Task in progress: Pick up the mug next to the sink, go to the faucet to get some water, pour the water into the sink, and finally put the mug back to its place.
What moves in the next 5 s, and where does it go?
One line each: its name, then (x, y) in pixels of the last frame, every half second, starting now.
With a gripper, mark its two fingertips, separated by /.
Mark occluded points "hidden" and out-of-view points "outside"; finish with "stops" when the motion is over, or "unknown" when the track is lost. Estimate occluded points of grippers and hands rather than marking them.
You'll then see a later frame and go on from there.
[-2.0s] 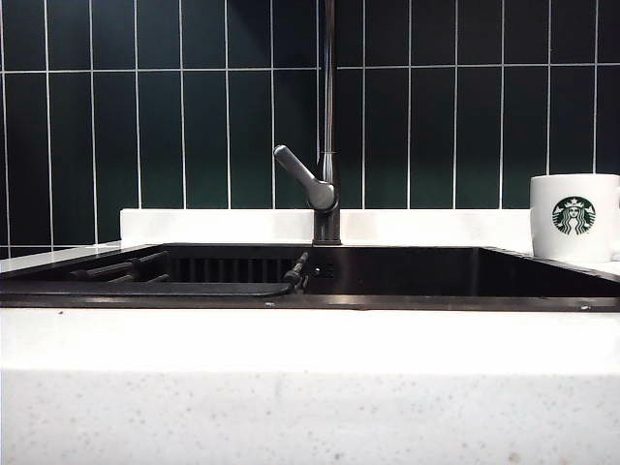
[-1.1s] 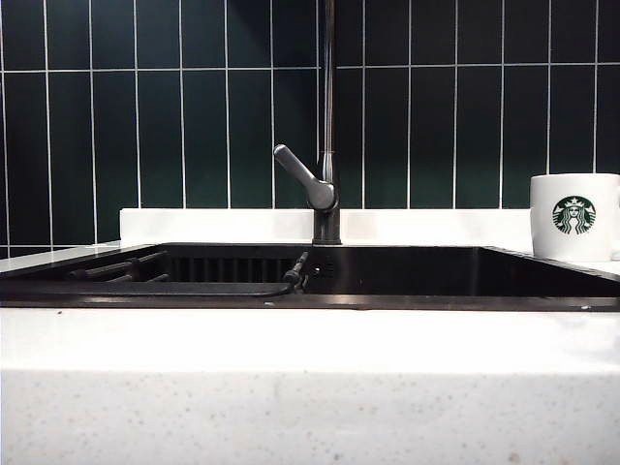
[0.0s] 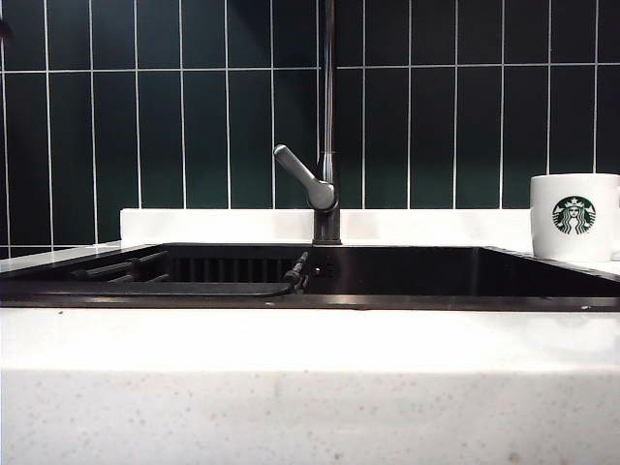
white Starbucks mug: (576, 217) (576, 217) (576, 217) (576, 217) (576, 217) (578, 217) (580, 217) (580, 217) (580, 217) (583, 213) (571, 186)
robot's left gripper: outside/(10, 27) (57, 94)/(67, 91) (86, 120)/(96, 117) (114, 118)/(123, 115) (128, 152)/(136, 149) (130, 144)/(139, 141) (133, 140)/(141, 137) (135, 144)/(143, 141) (135, 148)/(143, 145) (135, 150)/(143, 146) (143, 149)/(151, 146)

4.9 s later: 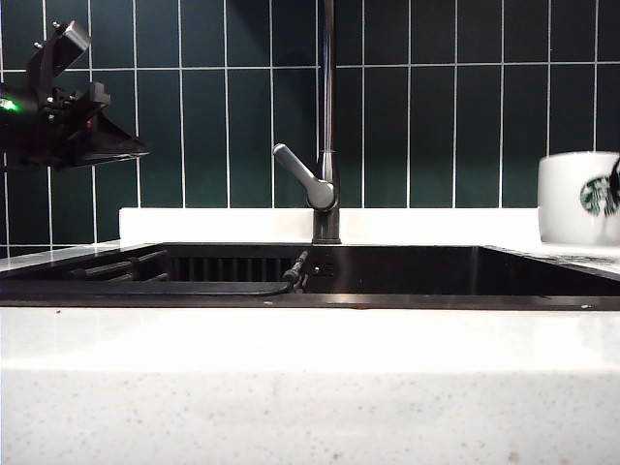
white Starbucks mug: (583, 199) (525, 141) (451, 90) (393, 70) (362, 58) (351, 56) (337, 51) (334, 56) (332, 61) (330, 67) (340, 87)
robot's left gripper: (139, 149)/(146, 146) (170, 148)/(177, 145) (193, 158)/(201, 153) (218, 172)/(227, 167) (269, 158)/(276, 154) (287, 153)/(293, 148) (290, 153)/(295, 146) (296, 147)/(298, 140) (295, 149)/(301, 143) (293, 170)/(299, 165) (284, 127)/(291, 121)
robot's right gripper: outside (597, 137)/(600, 137) (494, 93)/(496, 93) (439, 81)/(441, 81) (400, 70)/(402, 70) (398, 72)/(400, 73) (378, 68)/(380, 69) (373, 74)/(375, 74) (371, 80)/(373, 80) (371, 82)/(373, 82) (376, 88)/(378, 88)

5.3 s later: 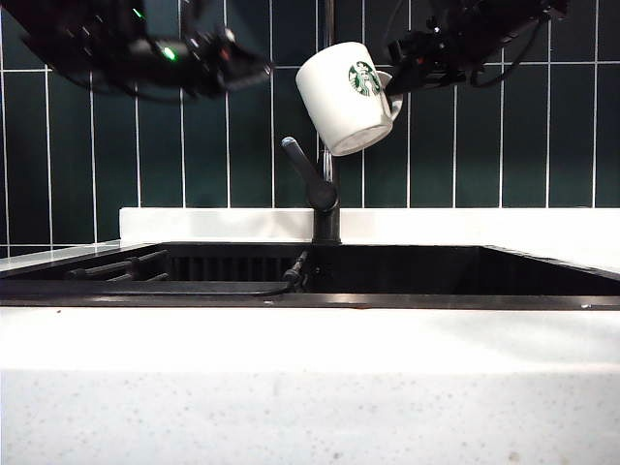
white Starbucks mug: (345, 99) (390, 143) (435, 171) (440, 166) (432, 166) (423, 167) (425, 157) (454, 129) (530, 128) (576, 169) (596, 187)
robot's left gripper: (265, 70)/(272, 63) (236, 68)/(243, 60) (228, 36)/(235, 26) (228, 35)/(236, 23) (227, 18)/(228, 16) outside outside outside outside outside outside
robot's right gripper: (388, 89)/(390, 89) (421, 115)/(422, 114) (434, 122)/(434, 120) (423, 113)/(423, 111) (407, 105)/(407, 103) (398, 109)/(398, 106) (409, 116)/(409, 114) (500, 83)/(502, 82) (591, 118)/(594, 118) outside outside

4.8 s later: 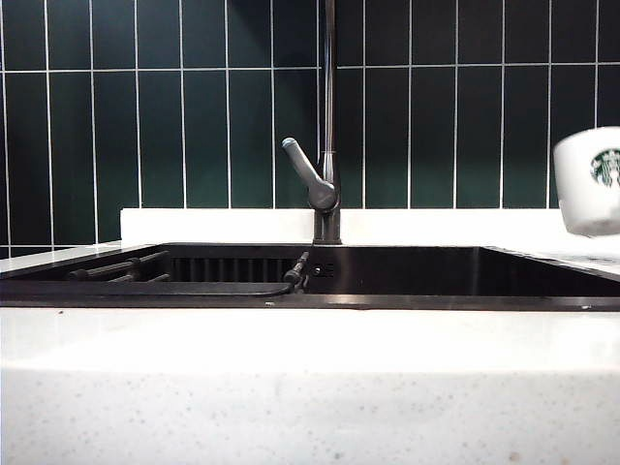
white Starbucks mug: (601, 181) (586, 198) (583, 211) (597, 216) (591, 219) stops

